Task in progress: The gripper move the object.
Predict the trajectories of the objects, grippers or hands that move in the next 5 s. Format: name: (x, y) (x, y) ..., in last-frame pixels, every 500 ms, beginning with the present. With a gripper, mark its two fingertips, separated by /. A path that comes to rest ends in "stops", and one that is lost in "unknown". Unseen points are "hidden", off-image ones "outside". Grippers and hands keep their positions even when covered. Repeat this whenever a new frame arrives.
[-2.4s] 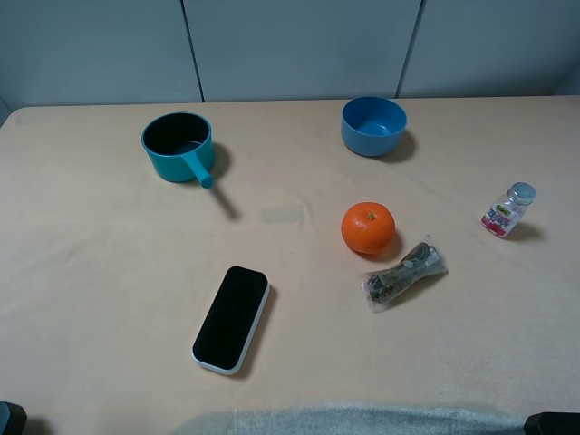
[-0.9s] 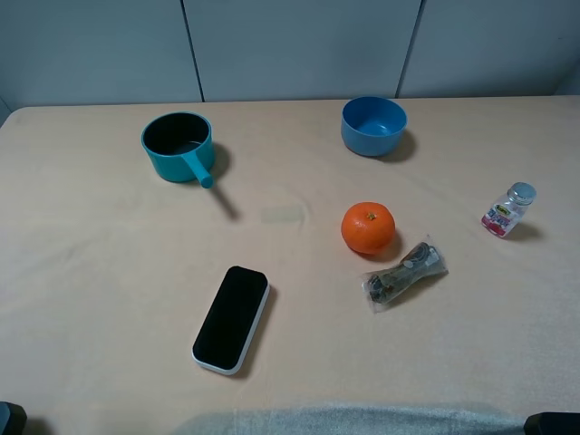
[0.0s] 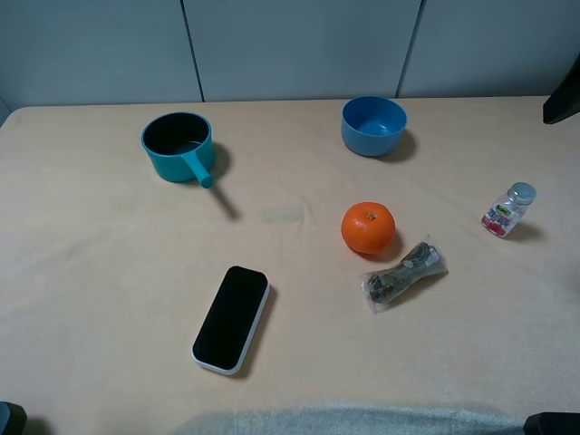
small clear candy bottle with silver cap: (508, 210) (508, 210) (508, 210) (508, 210) (508, 210) (508, 210) (510, 211) (512, 211) (512, 211) (529, 190) (549, 184)
black robot gripper: (546, 122)/(578, 131) (509, 147)/(578, 157) (485, 168)/(565, 179) (484, 189)/(561, 199) (475, 211)/(546, 222) (470, 221)/(540, 232) (476, 226)/(528, 235) (485, 227)/(516, 232) (485, 227)/(516, 232) (497, 208)/(530, 215) (515, 201)/(551, 208)

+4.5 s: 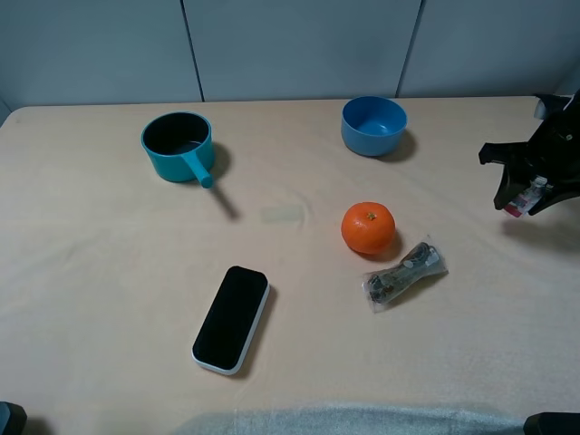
small clear candy bottle with silver cap: (529, 189) (550, 183) (553, 178) (508, 157) (455, 103) (393, 72) (329, 77) (281, 88) (260, 98) (249, 110) (248, 122)
black robot gripper: (498, 208)/(531, 214) (516, 201)/(552, 208) (517, 197)/(556, 203) (471, 177)/(510, 180) (420, 128)/(459, 127) (363, 98)/(400, 94) (307, 101)/(340, 94) (264, 111)/(293, 102) (244, 121)/(271, 111) (233, 132)/(258, 122) (233, 144)/(257, 133)

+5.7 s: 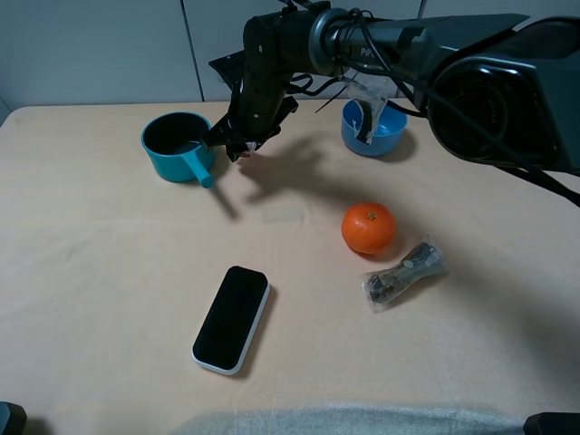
small clear candy bottle with silver cap: (247, 140) (248, 143) (248, 153) (246, 175) stops
black robot gripper: (233, 160)/(256, 150) (231, 161)/(258, 148) (227, 162)/(261, 145) (219, 164)/(265, 143) (220, 164)/(267, 142) (224, 156)/(271, 132) (236, 147)/(287, 121) (238, 119)/(296, 94) (241, 85)/(307, 60) (251, 43)/(325, 19) (301, 49)/(385, 17)

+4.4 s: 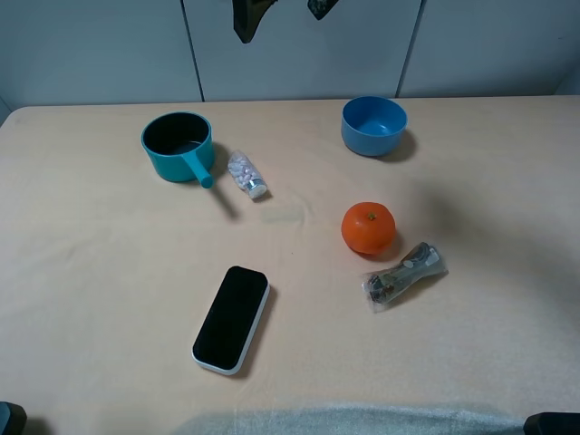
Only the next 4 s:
black robot gripper: (246, 43)/(319, 19) (292, 45)/(372, 16) (367, 72)/(476, 20) (410, 87)/(535, 22) outside outside outside outside outside

